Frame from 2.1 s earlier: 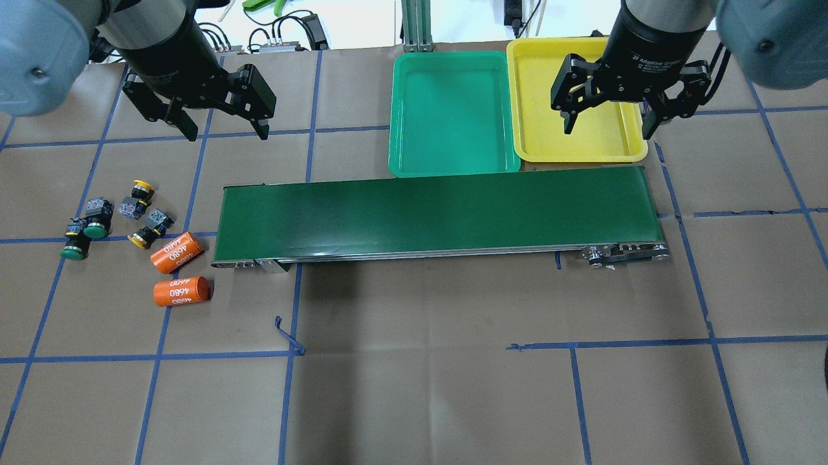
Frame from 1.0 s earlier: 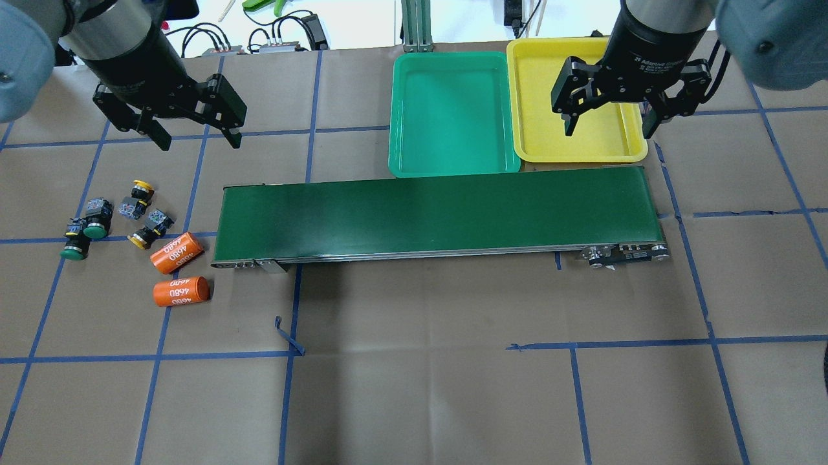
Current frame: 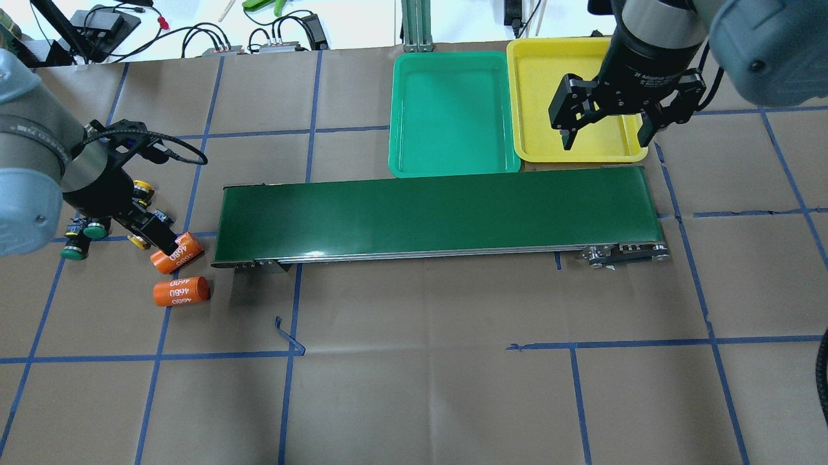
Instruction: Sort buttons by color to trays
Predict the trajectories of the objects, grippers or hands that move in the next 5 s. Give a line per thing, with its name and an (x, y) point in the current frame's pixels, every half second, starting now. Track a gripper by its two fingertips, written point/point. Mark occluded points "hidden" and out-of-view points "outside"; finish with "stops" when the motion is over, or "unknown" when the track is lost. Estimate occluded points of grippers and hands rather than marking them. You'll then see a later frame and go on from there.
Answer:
orange cylinder: (181, 292) (181, 292) (181, 292) (181, 292) (181, 292) (177, 267) (174, 234) (224, 218) (260, 220) (284, 222) (309, 221)
robot's left gripper: (133, 226)/(171, 250) (147, 255)/(172, 288) (161, 276)/(175, 314) (172, 278)/(178, 316) (181, 284)/(184, 315) (176, 272)/(178, 293) (172, 228)/(170, 250) (231, 209)/(226, 232) (257, 211)/(252, 236) (236, 197)/(230, 235) (162, 210)/(167, 246)
robot's right gripper: (568, 144)/(637, 142) (567, 149)/(635, 144) (568, 159)/(628, 140) (562, 181)/(594, 137) (537, 195)/(542, 144) (518, 188)/(519, 137) (518, 193)/(518, 144) (521, 199)/(512, 150) (522, 212)/(511, 164) (521, 218)/(513, 170) (502, 208)/(499, 160)

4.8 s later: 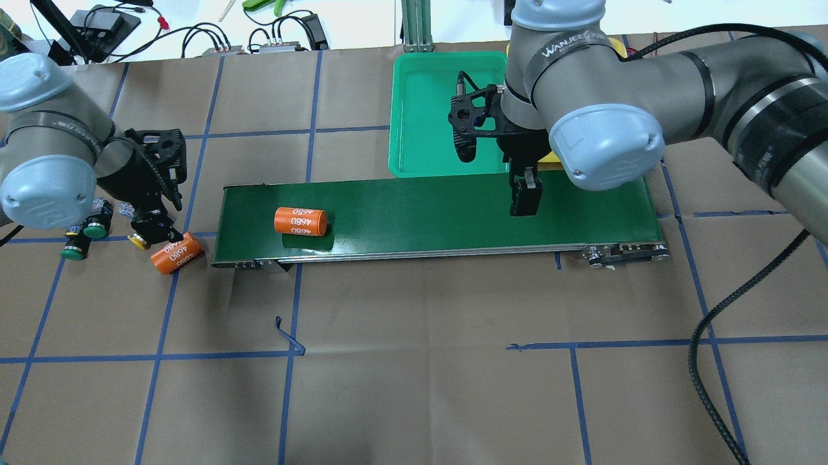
orange cylinder: (300, 221) (326, 220) (353, 218) (381, 216) (408, 215) (436, 215) (462, 213) (492, 212) (521, 210) (549, 209) (577, 208)
orange cylinder: (176, 253) (176, 253) (176, 253) (175, 245) (192, 233) (226, 222) (254, 220) (279, 217) (306, 216) (333, 215) (361, 214)
robot's left gripper: (182, 201)/(182, 239) (152, 223)/(164, 254) (169, 243)/(182, 271) (175, 247)/(182, 264) (175, 222)/(178, 242) (213, 205)/(212, 228) (253, 214)/(248, 237) (234, 197)/(231, 235) (150, 202)/(167, 236) (132, 212)/(163, 233) (138, 226)/(159, 239)
robot's right gripper: (515, 213)/(509, 164) (458, 207)/(459, 159) (445, 199)/(447, 150) (484, 186)/(483, 136) (521, 183)/(517, 131) (521, 183)/(517, 131) (522, 184)/(518, 132) (522, 185)/(518, 133) (522, 192)/(518, 141) (522, 192)/(518, 141) (529, 184)/(525, 132)

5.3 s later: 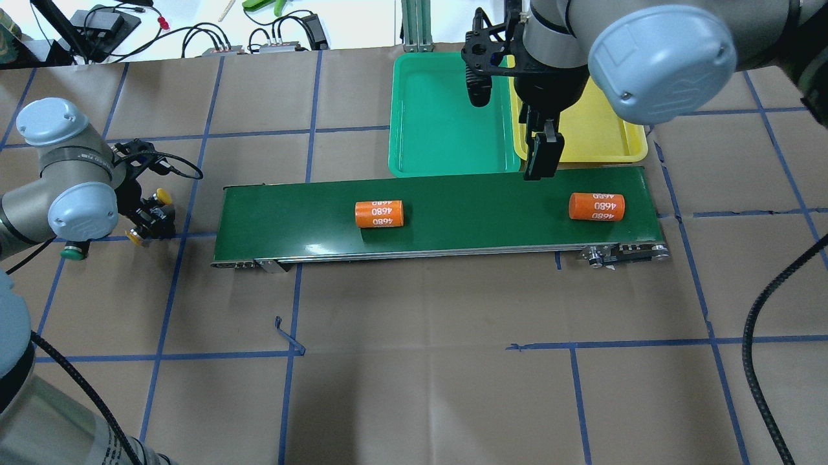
orange cylinder: (596, 207) (625, 204) (654, 203) (684, 218) (709, 231) (709, 231) (709, 231) hidden hidden hidden hidden
orange cylinder: (379, 213) (407, 212) (434, 211) (461, 210) (488, 209) (514, 208) (542, 206) (569, 205) (597, 204) (622, 203) (650, 199)
yellow push button: (151, 227) (160, 204) (210, 186) (248, 204) (283, 221) (308, 220) (336, 219) (362, 218) (388, 217) (415, 217) (443, 203)
yellow push button: (150, 204) (150, 204) (150, 204) (150, 204) (150, 204) (150, 204) (151, 203) (157, 191) (168, 181) (239, 182) (273, 191)
robot's left gripper: (143, 226)/(156, 235) (155, 206)/(166, 217) (203, 183)/(208, 199) (251, 205)/(252, 223) (232, 188)/(237, 225) (142, 180)/(158, 211) (125, 189)/(142, 215) (144, 207)/(153, 221) (162, 183)/(167, 195) (233, 182)/(233, 196) (271, 193)/(269, 218)
robot's right gripper: (530, 177)/(526, 125) (528, 179)/(524, 127) (528, 180)/(524, 128) (528, 181)/(524, 129) (528, 181)/(523, 129) (526, 183)/(522, 131) (503, 189)/(501, 138) (430, 203)/(434, 155) (408, 215)/(411, 170) (428, 230)/(422, 188) (452, 232)/(448, 193)

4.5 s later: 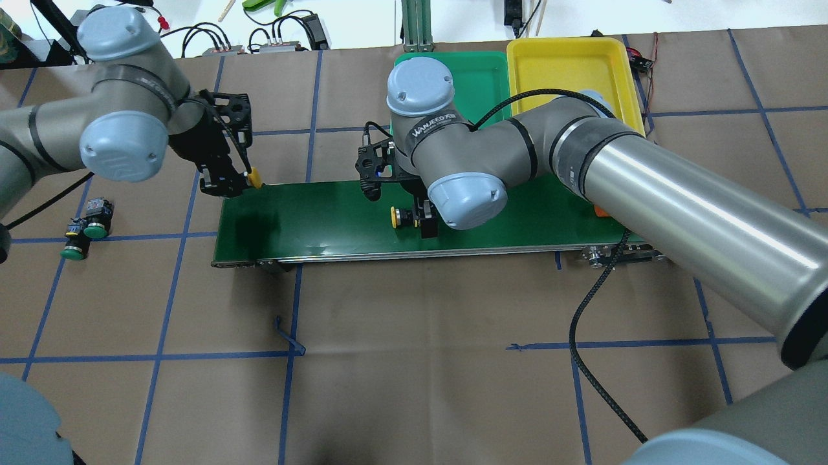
orange cylinder: (621, 203) (649, 200) (677, 196) (698, 192) (697, 183) (696, 178) (696, 178) (696, 178) (696, 178) hidden hidden
yellow push button: (414, 217) (443, 203) (471, 189) (505, 171) (556, 139) (578, 127) (576, 129) (576, 129) hidden (576, 129) hidden
yellow push button: (238, 182) (272, 191) (306, 199) (339, 205) (366, 204) (392, 203) (420, 202) (447, 200) (474, 198) (502, 195) (529, 195)
green push button: (97, 218) (97, 218) (97, 218) (97, 218) (97, 218) (97, 218) (97, 218) (97, 219) (103, 209) (133, 186) (191, 182)
robot's left gripper: (231, 181)/(231, 195) (271, 193)/(269, 218) (244, 185)/(244, 217) (143, 188)/(154, 215) (97, 187)/(120, 204) (87, 194)/(115, 205) (87, 204)/(115, 213) (90, 216)/(113, 223) (96, 212)/(111, 217) (132, 178)/(144, 188) (196, 176)/(200, 192)
robot's right gripper: (427, 230)/(422, 188) (451, 232)/(447, 193) (476, 216)/(474, 198) (523, 173)/(520, 154) (583, 134)/(580, 116) (590, 128)/(588, 105) (594, 117)/(590, 74) (540, 150)/(540, 104) (485, 214)/(487, 168) (508, 224)/(506, 180) (525, 226)/(524, 182)

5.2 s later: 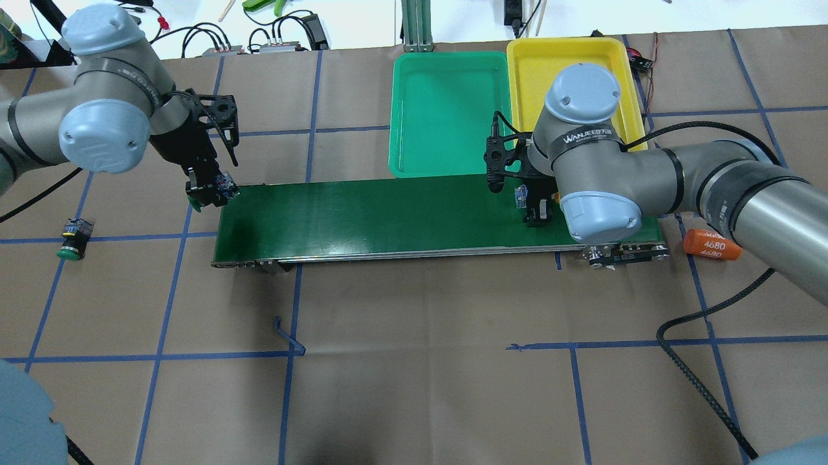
yellow push button: (538, 196) (565, 174) (572, 127) (566, 92) (562, 83) (560, 80) (560, 80) hidden (560, 80) (560, 80) hidden
green push button: (213, 191) (243, 210) (272, 223) (299, 227) (327, 225) (353, 224) (379, 222) (406, 221) (432, 221) (458, 221) (476, 187)
green push button: (74, 239) (74, 239) (74, 239) (74, 239) (74, 239) (74, 239) (72, 240) (70, 233) (95, 197) (204, 183) (243, 198)
robot's left gripper: (218, 186)/(219, 204) (255, 209)/(250, 227) (267, 207)/(259, 236) (179, 187)/(181, 223) (86, 207)/(110, 228) (62, 210)/(91, 222) (70, 222)/(94, 232) (75, 222)/(85, 227) (112, 179)/(121, 188) (223, 173)/(223, 186) (276, 194)/(273, 210)
robot's right gripper: (530, 221)/(528, 184) (559, 194)/(559, 179) (566, 133)/(563, 118) (564, 94)/(559, 80) (572, 94)/(560, 61) (543, 116)/(536, 75) (510, 176)/(506, 131) (472, 199)/(470, 154) (445, 226)/(442, 182) (464, 236)/(455, 195) (495, 229)/(490, 200)

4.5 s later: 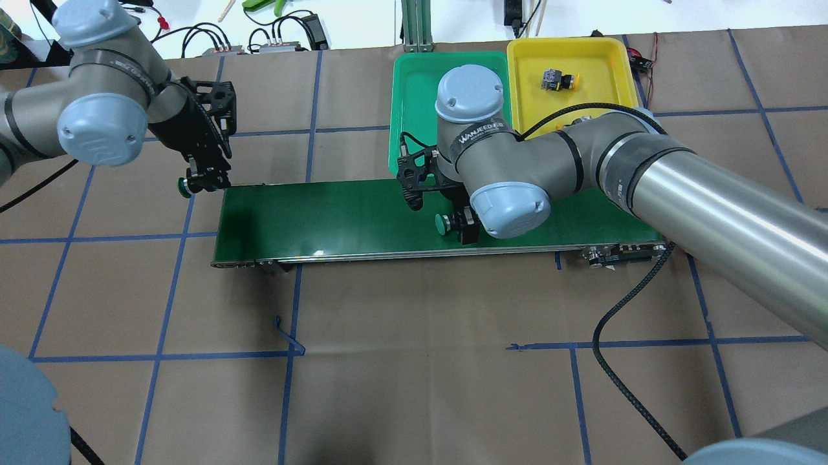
green push button: (458, 222) (475, 188) (493, 154) (498, 129) (468, 138) (459, 159) (459, 159) hidden hidden (459, 159) (459, 159)
green push button: (203, 182) (242, 198) (280, 213) (316, 224) (343, 222) (369, 219) (397, 217) (424, 216) (452, 214) (478, 213) (506, 191)
robot's left gripper: (221, 172)/(221, 186) (276, 194)/(273, 210) (284, 186)/(283, 220) (269, 152)/(287, 187) (206, 145)/(255, 167) (185, 155)/(249, 152) (182, 153)/(246, 147) (181, 153)/(245, 147) (174, 149)/(239, 144) (160, 135)/(227, 129) (139, 141)/(210, 133)
robot's right gripper: (463, 236)/(454, 195) (495, 229)/(489, 200) (517, 187)/(514, 168) (500, 134)/(498, 115) (472, 140)/(472, 121) (485, 137)/(484, 96) (491, 173)/(492, 132) (446, 210)/(451, 166) (451, 232)/(452, 188) (482, 237)/(482, 195) (514, 221)/(514, 197)

